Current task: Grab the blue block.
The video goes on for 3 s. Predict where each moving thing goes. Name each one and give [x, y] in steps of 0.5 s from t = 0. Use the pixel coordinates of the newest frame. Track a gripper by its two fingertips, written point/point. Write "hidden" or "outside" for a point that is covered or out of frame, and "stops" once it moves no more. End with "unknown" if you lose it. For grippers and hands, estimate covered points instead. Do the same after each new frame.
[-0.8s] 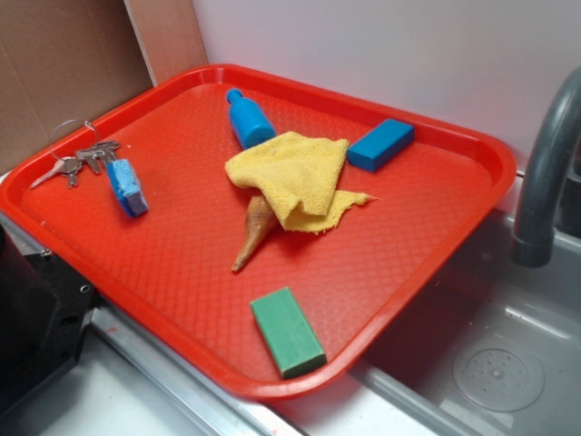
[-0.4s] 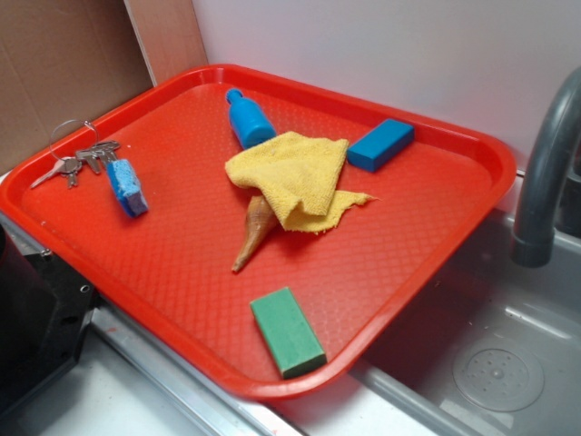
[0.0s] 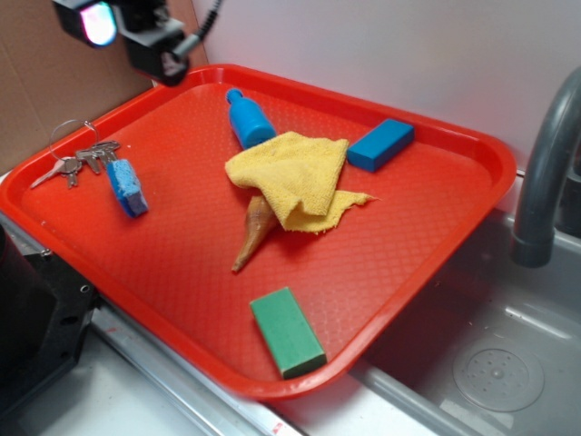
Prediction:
blue block: [380, 144] [380, 144] [380, 144] [355, 144] [278, 95] [160, 32] [49, 7]
yellow cloth: [297, 179] [297, 179] [297, 179] [289, 177] [281, 178] stops
blue plastic bottle: [251, 122] [251, 122] [251, 122] [246, 123] [228, 122] [197, 110] [169, 93]
robot's right gripper: [116, 50]/[173, 77] [265, 78]/[325, 98] [326, 128]/[382, 150] [354, 153]/[396, 172] [282, 103]/[320, 122] [131, 13]/[169, 15] [48, 16]/[94, 26]

